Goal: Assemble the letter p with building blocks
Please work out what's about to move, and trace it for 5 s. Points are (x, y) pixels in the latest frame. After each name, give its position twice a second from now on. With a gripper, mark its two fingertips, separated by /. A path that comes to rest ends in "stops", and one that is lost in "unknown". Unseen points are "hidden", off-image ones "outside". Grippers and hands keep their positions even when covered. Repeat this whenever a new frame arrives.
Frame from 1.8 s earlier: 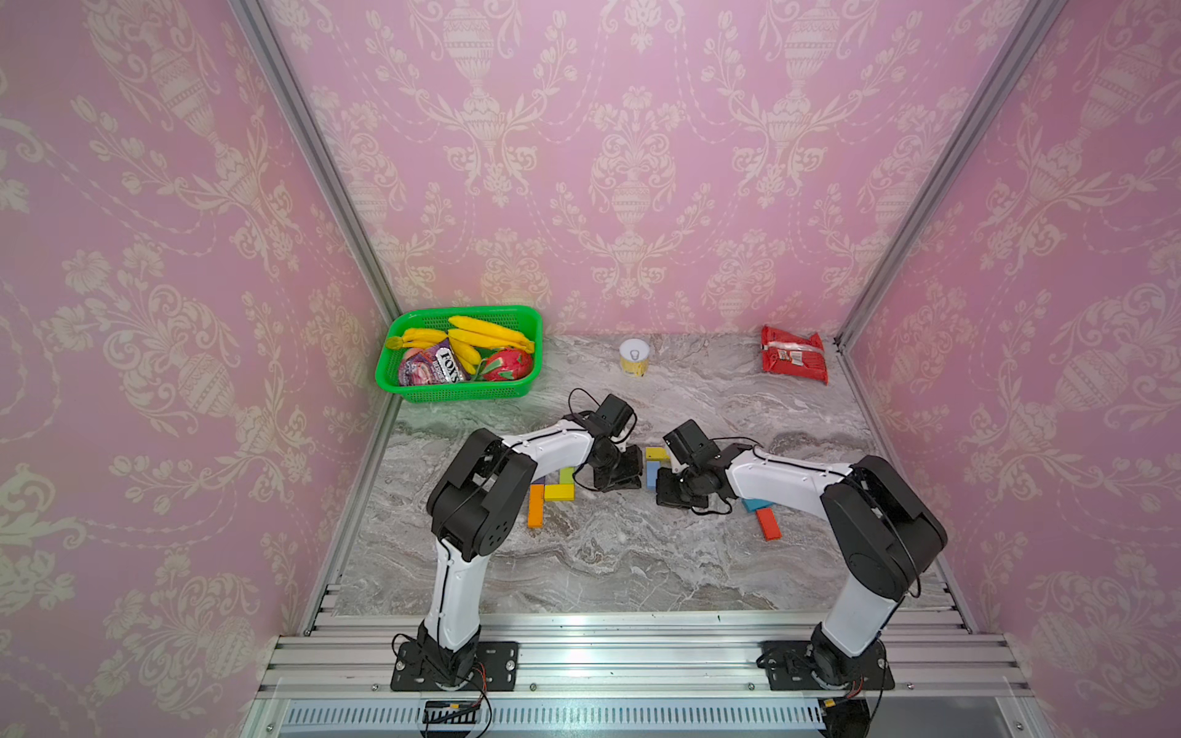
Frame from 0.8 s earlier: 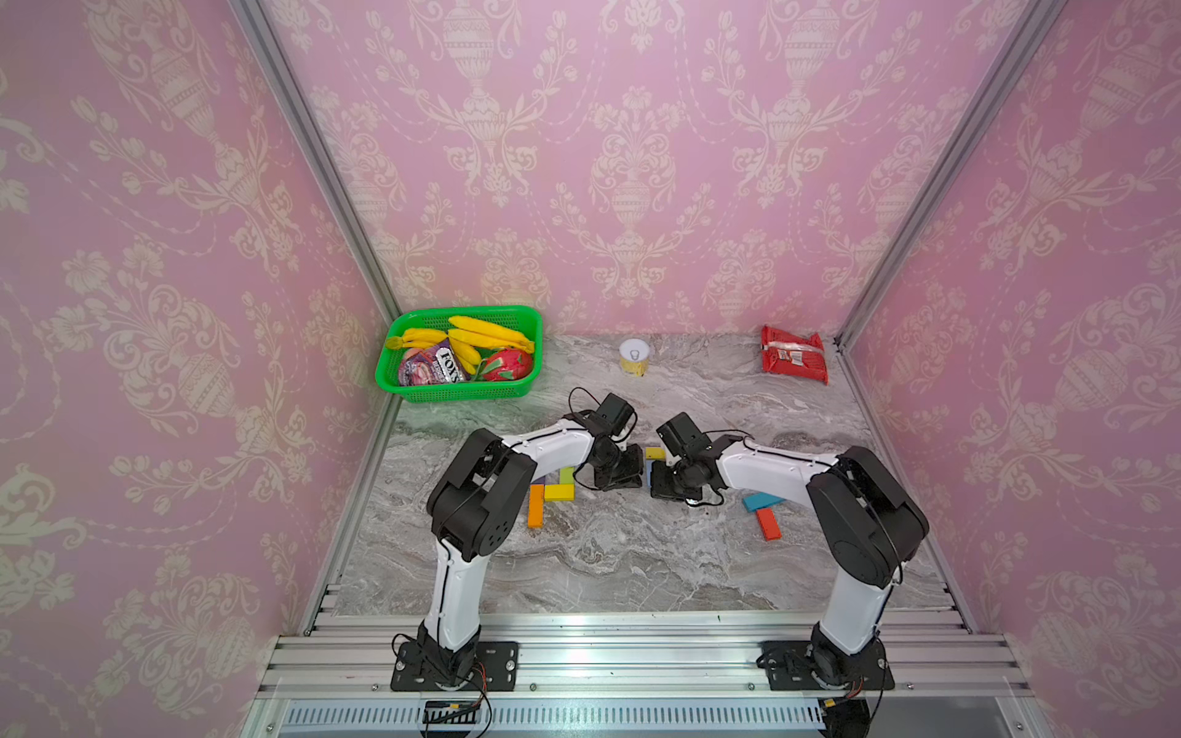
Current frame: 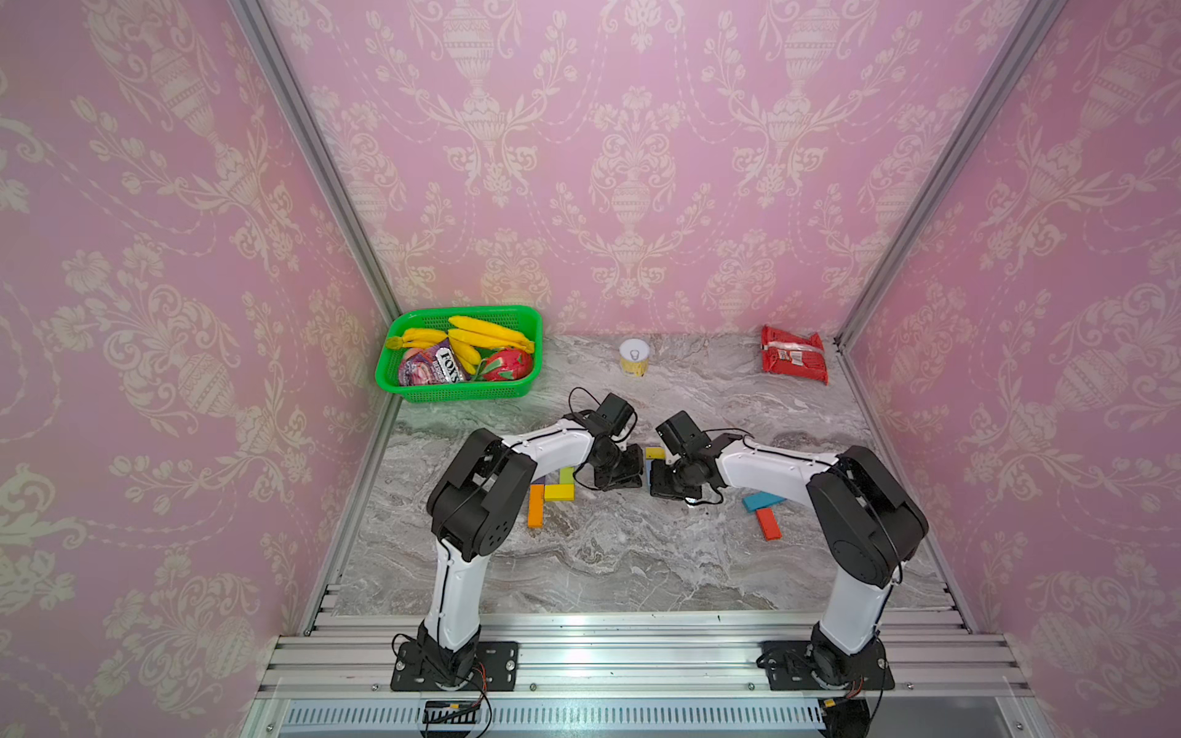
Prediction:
robot's left gripper: (640, 484)/(640, 484) (643, 478)/(643, 478) (645, 474)/(645, 474) (644, 471)/(644, 471) (641, 474)/(641, 474) (642, 472)/(642, 472) (641, 470)/(641, 470) (642, 469)/(643, 468) (643, 467)/(643, 467) (639, 465)/(639, 465) (630, 436)/(643, 432)
robot's right gripper: (654, 491)/(656, 491) (656, 482)/(659, 483) (693, 467)/(696, 468) (714, 473)/(717, 474) (718, 472)/(721, 473) (719, 473)/(722, 474) (720, 472)/(723, 473) (720, 473)/(723, 474) (719, 473)/(722, 475) (719, 472)/(724, 474) (725, 470)/(764, 484)

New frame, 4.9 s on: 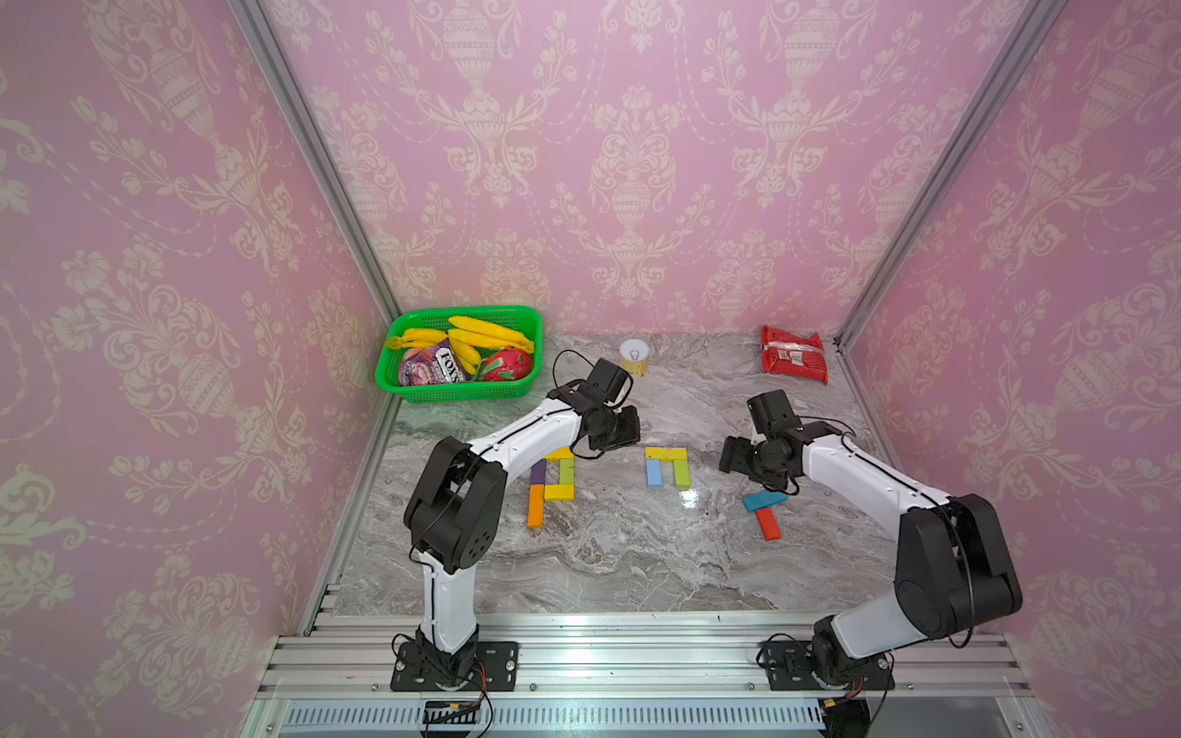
red block: (768, 524) (768, 524) (768, 524) (766, 524) (758, 526) hidden hidden hidden hidden (662, 522) (662, 522)
robot's left gripper: (630, 440)/(638, 438) (630, 451)/(645, 447) (633, 446)/(648, 442) (633, 458)/(648, 454) (631, 459)/(645, 456) (618, 458)/(633, 454) (586, 446)/(601, 441) (584, 450)/(598, 445) (592, 465)/(605, 461) (623, 502)/(624, 502) (633, 514)/(633, 514)
robot's right gripper: (722, 463)/(758, 475) (752, 506)/(793, 527) (752, 526)/(791, 545) (747, 522)/(783, 530) (751, 523)/(765, 525) (694, 478)/(705, 471) (669, 512)/(675, 500) (659, 529)/(665, 516) (652, 514)/(675, 492) (692, 542)/(695, 542) (689, 540)/(691, 541)

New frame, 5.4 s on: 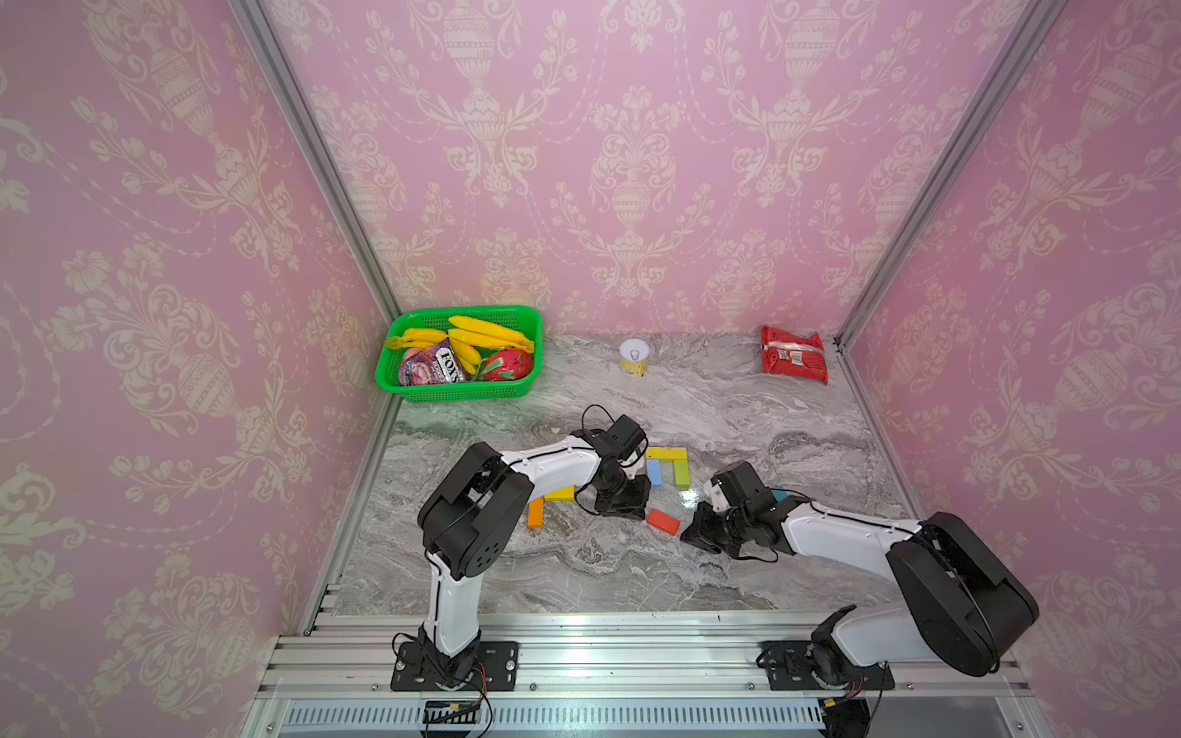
red block: (662, 522) (664, 521) (675, 511) (680, 505) (680, 501) stops
robot's left gripper: (642, 517)/(643, 517) (646, 519)/(647, 519) (657, 511)/(657, 511) (664, 508)/(664, 508) (663, 509)/(663, 509) (662, 506)/(662, 506) (660, 499)/(661, 499) stops
robot's right gripper: (681, 537)/(683, 539) (678, 529)/(680, 530) (690, 517)/(692, 518) (696, 504)/(698, 506) (695, 499)/(696, 500) stops

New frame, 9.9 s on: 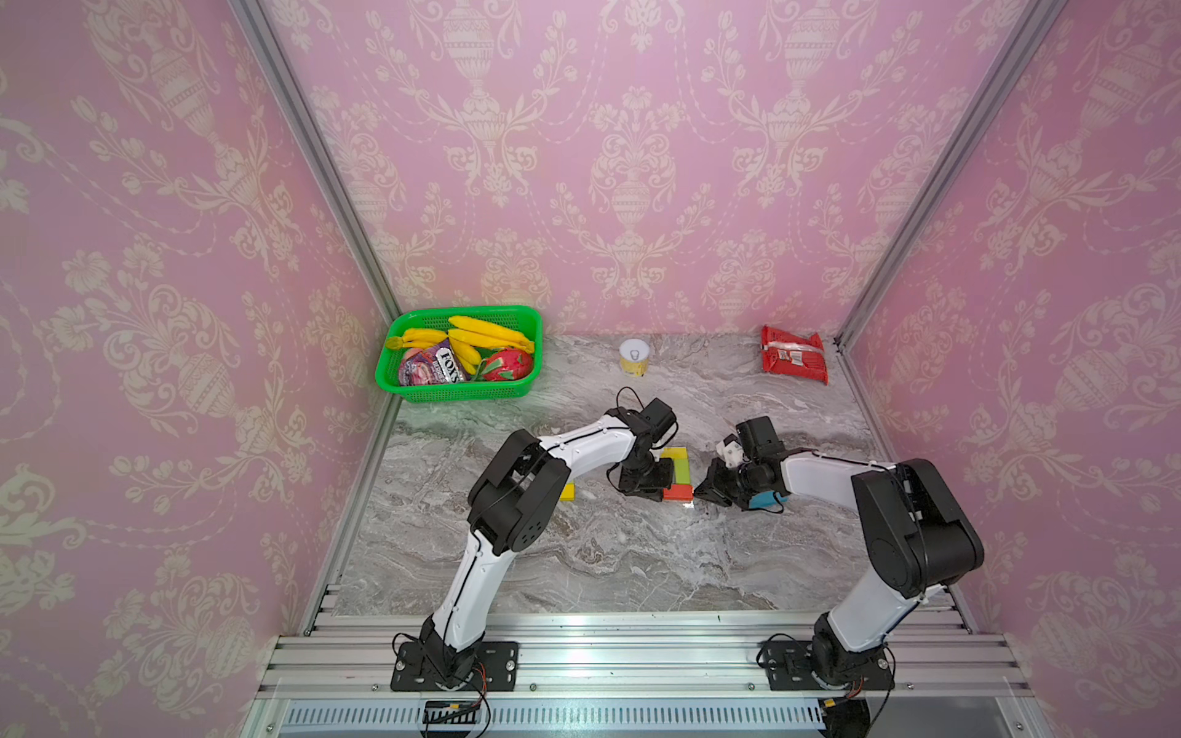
teal block: (764, 498) (764, 498) (764, 498) (764, 498) (764, 498) (764, 498) (764, 498) (764, 498) (766, 502) (760, 506) (685, 459)
robot's left gripper: (660, 499)/(660, 499) (660, 499)/(660, 499) (660, 500)/(660, 500) (660, 500)/(660, 500) (655, 498)/(655, 498) (647, 462)/(662, 463) (644, 468)/(658, 470) (623, 449)/(638, 450) (624, 448)/(638, 449) (625, 449)/(639, 450) (612, 455)/(628, 456)
robot's right gripper: (694, 493)/(696, 494) (693, 491)/(694, 492) (693, 491)/(694, 492) (693, 491)/(694, 492) (695, 489)/(701, 492) (721, 469)/(762, 486) (743, 494)/(785, 522) (747, 491)/(786, 521) (757, 496)/(779, 512) (752, 499)/(764, 507) (678, 455)/(691, 458)

